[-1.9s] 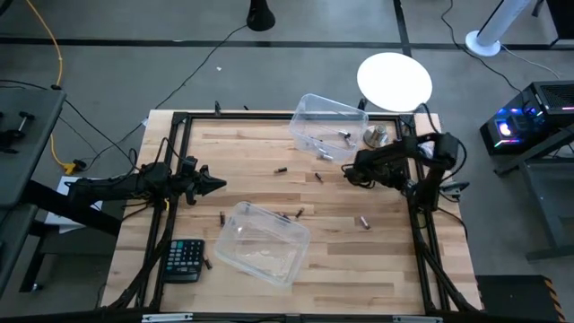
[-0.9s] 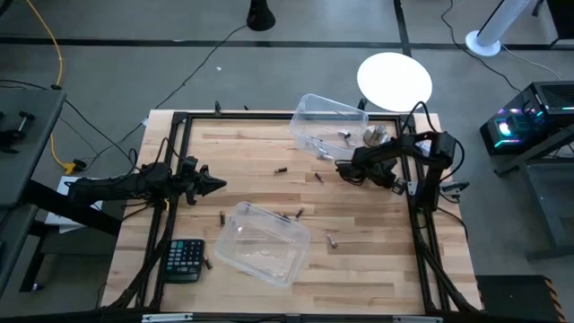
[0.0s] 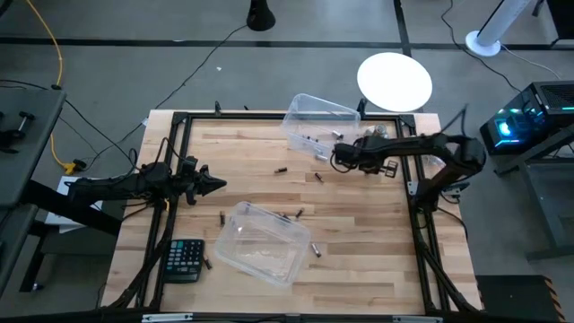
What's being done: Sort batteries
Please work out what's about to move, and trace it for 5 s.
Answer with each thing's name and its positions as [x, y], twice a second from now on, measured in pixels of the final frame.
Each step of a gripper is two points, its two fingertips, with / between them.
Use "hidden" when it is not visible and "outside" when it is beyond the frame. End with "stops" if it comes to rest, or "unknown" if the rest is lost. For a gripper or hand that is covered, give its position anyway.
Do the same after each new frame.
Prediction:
deep clear plastic box: [320, 127] [317, 127] [314, 127] [309, 127] [303, 127] stops
silver battery: hidden hidden hidden [350, 156] [350, 159] hidden hidden hidden hidden hidden [301, 148]
robot's right gripper: [371, 167]/[371, 167] [365, 158]/[365, 158] [358, 154]/[358, 154] [344, 146]/[348, 149] [340, 142]/[347, 144] [347, 160]/[352, 155] [349, 167]/[352, 161] [359, 135]/[360, 134] [320, 127]/[324, 124] [316, 149]/[321, 141] [329, 242]/[336, 234]

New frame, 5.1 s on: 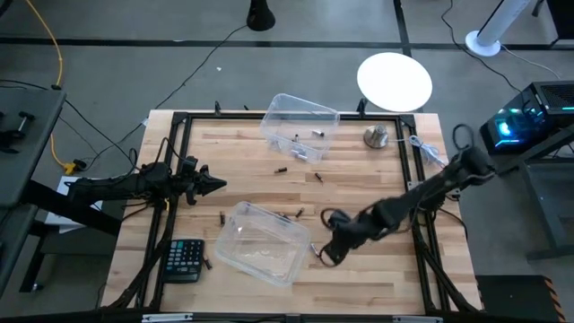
silver battery: [315, 250] hidden hidden hidden hidden hidden hidden [317, 144] stops
robot's left gripper: [226, 183]/[226, 183] [226, 183]/[226, 183] [226, 183]/[226, 183] [226, 183]/[226, 183] [226, 183]/[226, 183] [226, 183]/[226, 183] [226, 183]/[226, 183] [226, 183]/[226, 183] [226, 179]/[226, 179] [224, 175]/[224, 175] [209, 199]/[210, 200]
robot's right gripper: [329, 251]/[337, 244] [316, 260]/[321, 250] [314, 252]/[319, 244] [336, 227]/[337, 226] [332, 161]/[333, 161] [312, 128]/[315, 127] [303, 136]/[311, 130] [310, 212]/[315, 202] [315, 224]/[322, 217] [309, 205]/[315, 201] [305, 206]/[310, 200]

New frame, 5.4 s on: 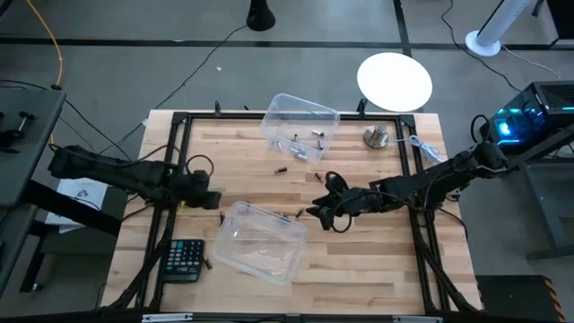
wide clear plastic box: [260, 242] [260, 242] [260, 242] [260, 242] [260, 242] [260, 242] [260, 242] [260, 242] [270, 237] stops
dark battery: [222, 218] [222, 218] [222, 218] hidden hidden [236, 233] [265, 256] [286, 252] [296, 242] [300, 237] [300, 236]
robot's left gripper: [209, 207]/[218, 207] [210, 215]/[221, 215] [214, 217]/[224, 217] [214, 209]/[216, 209] [226, 194]/[227, 195] [231, 237]/[231, 240] [203, 237]/[204, 249] [207, 262]/[201, 272] [226, 249]/[221, 259] [210, 263]/[203, 273] [211, 261]/[205, 270]

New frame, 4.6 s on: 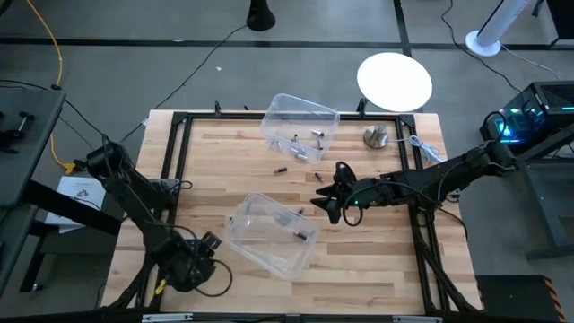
wide clear plastic box: [272, 235] [272, 235] [272, 235] [272, 234] [273, 235] [273, 235] [273, 235] [284, 239] [300, 245] stops
dark battery: [300, 236] [300, 236] [300, 236] [300, 236] [300, 236] [300, 236] [300, 236] [309, 238] [321, 240] stops
dark battery: hidden hidden hidden hidden [222, 218] [255, 219] [261, 215] [271, 222] [285, 230] stops
robot's left gripper: [213, 261]/[206, 270] [212, 262]/[205, 271] [214, 260]/[207, 268] [214, 255]/[213, 257] [211, 227]/[211, 229] [251, 208]/[249, 220] [217, 199]/[220, 209] [253, 223]/[254, 229] [233, 217]/[231, 224] [236, 219]/[228, 229] [235, 213]/[235, 214]
robot's right gripper: [311, 201]/[316, 193] [311, 201]/[316, 193] [311, 200]/[316, 193] [311, 200]/[316, 193] [311, 198]/[316, 190] [311, 198]/[316, 190] [311, 198]/[316, 190] [334, 207]/[337, 201] [337, 202]/[341, 195] [337, 197]/[342, 190] [337, 195]/[342, 189]

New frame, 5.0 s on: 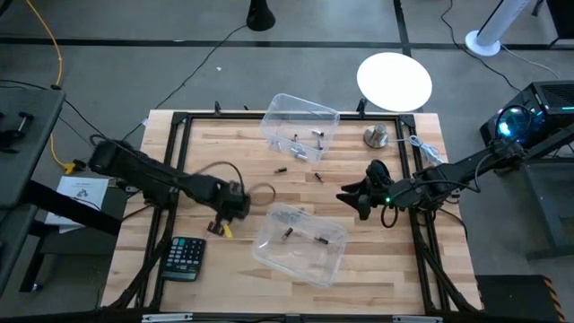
dark battery: [287, 233] [287, 233] [287, 235] [292, 242] [294, 246] stops
dark battery: hidden [263, 203] [293, 227] [309, 235] stops
dark battery: hidden [248, 207] hidden [248, 207] hidden hidden hidden hidden hidden [275, 206] [290, 224]
robot's left gripper: [235, 213]/[235, 214] [262, 202]/[262, 202] [281, 197]/[278, 207] [243, 192]/[248, 199] [240, 203]/[247, 208] [243, 201]/[245, 202] [256, 171]/[256, 180] [264, 171]/[263, 180] [256, 182]/[256, 183] [275, 206]/[275, 206] [283, 197]/[280, 208]
robot's right gripper: [337, 195]/[342, 189] [337, 193]/[342, 186] [338, 193]/[342, 186] [338, 192]/[343, 185] [338, 191]/[343, 184] [338, 192]/[343, 185] [338, 191]/[343, 185] [338, 189]/[343, 184] [336, 192]/[342, 185] [336, 190]/[341, 184] [324, 182]/[329, 177]

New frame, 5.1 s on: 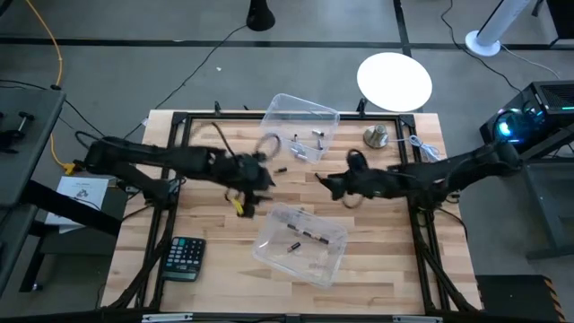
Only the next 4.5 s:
silver battery: [300, 151] [300, 151] [300, 151] [300, 151] [301, 150] [303, 150] [305, 149] [312, 145] [317, 141] [317, 140]
dark battery: [294, 247] [294, 247] [294, 247] [294, 247] [295, 252] [297, 261] [299, 269] stops
dark battery: [318, 177] hidden hidden [313, 214] [305, 217] [293, 221] [280, 225] stops
dark battery: [281, 170] [281, 170] [281, 170] [281, 170] hidden hidden hidden hidden [273, 190] [281, 223]
robot's left gripper: [274, 185]/[272, 197] [248, 162]/[251, 173] [247, 162]/[250, 172] [249, 146]/[252, 157] [266, 159]/[269, 169] [272, 164]/[273, 174] [281, 167]/[282, 175] [269, 168]/[269, 169] [264, 189]/[263, 191] [284, 218]/[280, 227]
robot's right gripper: [320, 179]/[328, 176] [320, 178]/[330, 174] [321, 179]/[324, 177] [323, 190]/[324, 189] [309, 236]/[310, 233] [317, 208]/[324, 197] [320, 204]/[328, 193] [323, 203]/[331, 192] [327, 190]/[335, 180] [329, 200]/[336, 189]

